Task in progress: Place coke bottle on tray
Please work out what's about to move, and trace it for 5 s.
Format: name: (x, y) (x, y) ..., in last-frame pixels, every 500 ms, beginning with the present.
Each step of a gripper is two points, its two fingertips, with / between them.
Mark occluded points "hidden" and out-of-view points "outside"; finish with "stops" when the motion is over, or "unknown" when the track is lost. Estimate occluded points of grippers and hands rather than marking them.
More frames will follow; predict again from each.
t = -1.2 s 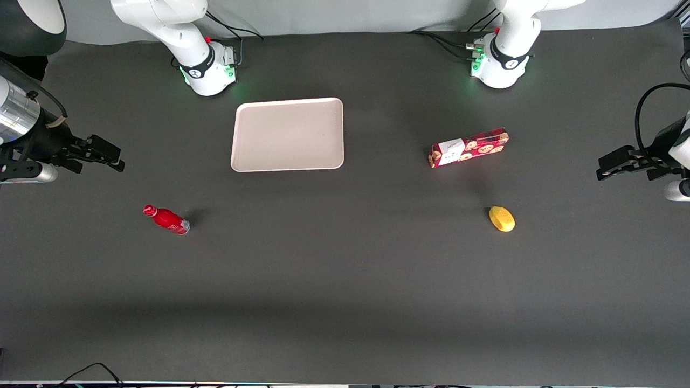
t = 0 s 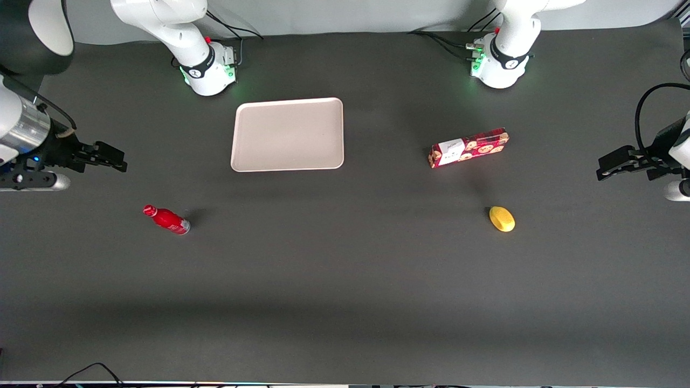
red coke bottle: (168, 220) (168, 220) (168, 220) (168, 220) (168, 220) (168, 220) (168, 220) (159, 217) (130, 210) (107, 186) (141, 172)
gripper: (86, 169)/(124, 168) (117, 193)/(150, 193) (132, 207)/(163, 207) (138, 219)/(168, 219) (140, 218)/(170, 218) (143, 218)/(168, 218) (152, 218)/(162, 218) (146, 219)/(156, 219) (107, 208)/(118, 208) (69, 179)/(82, 180) (107, 170)/(119, 172)

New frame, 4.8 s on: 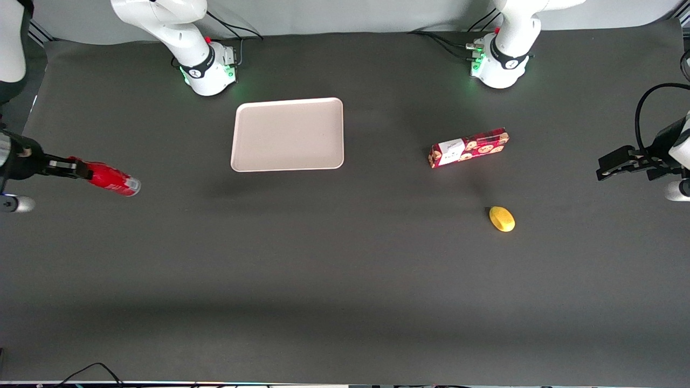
red coke bottle: (109, 178) (189, 163) (226, 155) (234, 149) (240, 143) stops
gripper: (77, 174)/(89, 175) (168, 159)/(179, 161) (212, 147)/(222, 149) (218, 142)/(227, 145) (227, 135)/(235, 138) (229, 135)/(237, 137) (226, 136)/(241, 140) (221, 142)/(247, 148) (184, 151)/(213, 160) (136, 193)/(163, 208) (124, 203)/(150, 219)

